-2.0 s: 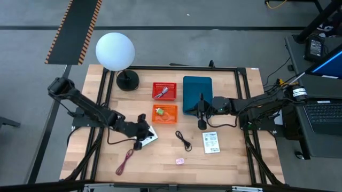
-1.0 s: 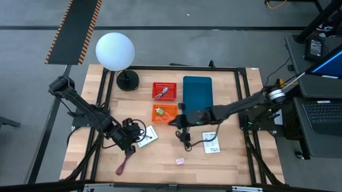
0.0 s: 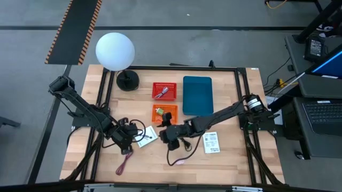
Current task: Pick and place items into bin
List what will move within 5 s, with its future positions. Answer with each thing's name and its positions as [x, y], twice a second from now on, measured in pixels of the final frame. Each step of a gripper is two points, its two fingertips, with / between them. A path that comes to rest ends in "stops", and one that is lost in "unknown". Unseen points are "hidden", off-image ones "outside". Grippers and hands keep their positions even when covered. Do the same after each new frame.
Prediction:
robot's right gripper: [159, 135]/[157, 127] [159, 137]/[158, 129] [159, 138]/[158, 130] [159, 139]/[158, 131] [159, 140]/[158, 132] [159, 141]/[158, 133] [159, 142]/[158, 135] [156, 140]/[155, 133] [154, 137]/[153, 131] [153, 135]/[153, 134] [154, 136]/[154, 136]

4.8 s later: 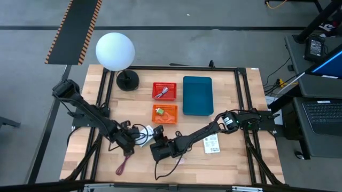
white box with product picture: [146, 135] [149, 137] [155, 134] [163, 134] [173, 132] [184, 115] [192, 98] [196, 92] [198, 87] stops
robot's left gripper: [135, 141]/[135, 141] [136, 139]/[136, 139] [137, 137]/[137, 137] [144, 140]/[144, 140] [154, 142]/[154, 142] [158, 136]/[158, 136] [159, 132]/[159, 132] [160, 131]/[160, 131] stops
robot's right gripper: [153, 136]/[153, 136] [156, 138]/[156, 138] [165, 134]/[165, 134] [173, 134]/[173, 134] [183, 133]/[183, 133] [194, 120]/[194, 120] [202, 103]/[202, 103] [206, 93]/[206, 93] [206, 90]/[206, 90] [202, 88]/[202, 88] [202, 90]/[202, 90]

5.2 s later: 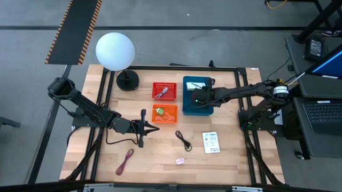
robot's left gripper: [160, 129]/[160, 129] [160, 129]/[160, 129] [160, 129]/[160, 129] [159, 130]/[159, 130] [156, 140]/[156, 140] [146, 145]/[146, 145] [133, 155]/[133, 155] [123, 159]/[123, 159] [123, 158]/[125, 161] [123, 158]/[126, 161] [123, 161]/[124, 161]
robot's right gripper: [202, 89]/[202, 89] [202, 91]/[203, 88] [199, 91]/[200, 89] [190, 103]/[190, 100] [191, 117]/[192, 115] [186, 126]/[186, 126] [188, 130]/[188, 129] [189, 134]/[189, 134] stops

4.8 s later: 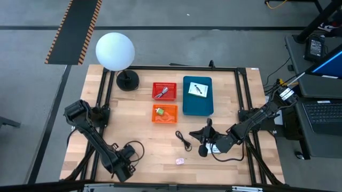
maroon coiled cable: hidden hidden hidden [146, 148] [149, 136] [154, 124] [159, 111] [163, 98] [165, 91] [163, 92] [163, 93]
robot's left gripper: [124, 158]/[126, 161] [124, 161]/[125, 162] [137, 151]/[137, 151] [148, 148]/[148, 148] [151, 137]/[151, 137] [157, 124]/[157, 124] [157, 111]/[157, 111] [161, 95]/[161, 95] [167, 88]/[167, 88] stops
robot's right gripper: [190, 134]/[190, 134] [190, 134]/[190, 134] [190, 134]/[190, 134] [190, 134]/[190, 133] [191, 130]/[191, 130] [190, 126]/[190, 126] [187, 117]/[187, 117] [185, 110]/[185, 110] [187, 112]/[187, 112] stops

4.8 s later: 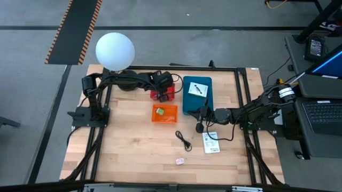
robot's left gripper: [166, 87]/[166, 88] [166, 88]/[166, 90] [171, 89]/[171, 91] [180, 109]/[180, 109] [175, 138]/[175, 138] [167, 153]/[167, 153] [164, 155]/[164, 155] stops
robot's right gripper: [187, 112]/[187, 112] [187, 112]/[187, 112] [187, 112]/[187, 112] [188, 124]/[188, 124] [190, 138]/[190, 138] [189, 141]/[189, 141] [196, 142]/[196, 142] [197, 144]/[197, 144] [191, 145]/[192, 141] [187, 145]/[188, 140] [185, 145]/[186, 140]

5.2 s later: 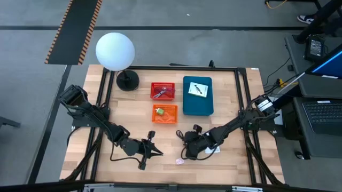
black coiled cable: [184, 140] [188, 138] [189, 135] [186, 133] [186, 133] [189, 131] [187, 128] [184, 121] [182, 117] [182, 116] [181, 114]
robot's left gripper: [163, 154]/[163, 155] [163, 153]/[163, 154] [165, 144]/[165, 145] [168, 133]/[168, 140] [170, 129]/[171, 137] [176, 126]/[176, 134] [178, 124]/[178, 131] [181, 117]/[180, 125] [182, 114]/[181, 121] [182, 112]/[182, 117] [182, 113]/[182, 114]
robot's right gripper: [185, 144]/[187, 139] [187, 140]/[187, 139] [193, 135]/[193, 134] [187, 133]/[187, 133] [185, 132]/[185, 132] [190, 133]/[190, 133] [188, 128]/[188, 128] [183, 122]/[183, 121] [182, 117]/[182, 117] [182, 115]/[182, 115] [182, 115]/[182, 114]

